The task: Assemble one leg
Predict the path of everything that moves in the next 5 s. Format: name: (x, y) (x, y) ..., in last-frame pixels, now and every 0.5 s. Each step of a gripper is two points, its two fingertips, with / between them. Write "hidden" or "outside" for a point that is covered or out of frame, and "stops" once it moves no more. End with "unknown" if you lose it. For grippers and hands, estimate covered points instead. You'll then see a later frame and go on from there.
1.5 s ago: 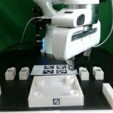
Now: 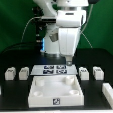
white square tabletop: (56, 91) (56, 91) (56, 91) (55, 90) (54, 90) (56, 91) (69, 96) (82, 100) (84, 100) stops
gripper: (70, 64)/(72, 57) (62, 74)/(61, 67) (55, 82)/(55, 74) (55, 79)/(55, 76) (55, 78)/(55, 77) (55, 78)/(55, 77) (69, 82)/(69, 82) (76, 86)/(76, 85) (79, 86)/(79, 85) (80, 89)/(78, 82) (80, 90)/(78, 81)

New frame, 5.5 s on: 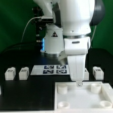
white table leg with tags: (98, 73) (98, 73) (98, 73) (98, 73) (98, 73) (98, 73) (98, 73) (100, 73) (100, 73) (100, 68) (100, 60)
gripper: (79, 88)/(79, 79) (92, 77)/(102, 70) (94, 74)/(110, 70) (95, 72)/(112, 69) (93, 69)/(110, 67) (94, 69)/(111, 68) (95, 72)/(111, 71) (95, 73)/(110, 72) (99, 73)/(106, 72) (99, 73)/(106, 72) (97, 61)/(105, 59)

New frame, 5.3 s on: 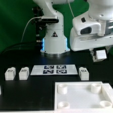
white table leg with tags: (100, 56) (98, 59) (97, 63) (95, 66) (103, 78) (106, 85) (106, 89) (106, 92) stops
gripper: (95, 55)/(104, 53) (87, 50)/(96, 48) (81, 48)/(91, 47) (89, 60)/(99, 59) (97, 72)/(108, 70) (99, 78)/(110, 76) (100, 82)/(110, 80) (100, 87)/(110, 85) (100, 87)/(110, 85) (94, 88)/outside (96, 86)/outside

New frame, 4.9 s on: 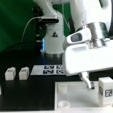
gripper: (94, 88)/outside (93, 88)/outside (96, 85)/outside (100, 85)/outside (105, 84)/outside (103, 85)/outside (101, 84)/(112, 86) (103, 83)/(109, 88) (98, 83)/outside (96, 86)/outside (93, 90)/outside

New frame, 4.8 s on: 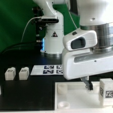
white table leg with tags: (107, 94) (106, 94) (104, 94) (106, 94) (107, 94) (107, 94) (107, 94) (108, 94) (108, 94) (107, 95) (107, 95)
gripper: (92, 89)/outside (97, 88)/outside (100, 86)/(110, 88) (105, 85)/(109, 90) (102, 82)/outside (97, 86)/outside (99, 89)/outside (103, 87)/outside (105, 85)/(111, 91) (104, 84)/(112, 94) (97, 86)/outside

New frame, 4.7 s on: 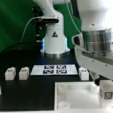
white square tabletop: (84, 100) (84, 100) (84, 100) (84, 100) (84, 100) (84, 100) (84, 100) (84, 100) (83, 99) (80, 98) (80, 97)
white table leg with tags: (107, 95) (107, 95) (107, 95) (107, 95) (107, 95) (107, 95) (107, 95) (107, 95) (105, 94) (103, 94) (102, 92)
gripper: (100, 85)/outside (95, 88)/outside (94, 90)/outside (101, 88)/(112, 90) (102, 86)/(106, 91) (102, 85)/(106, 92) (99, 81)/outside (95, 85)/outside (98, 89)/outside (99, 88)/(111, 90) (98, 87)/(100, 88)

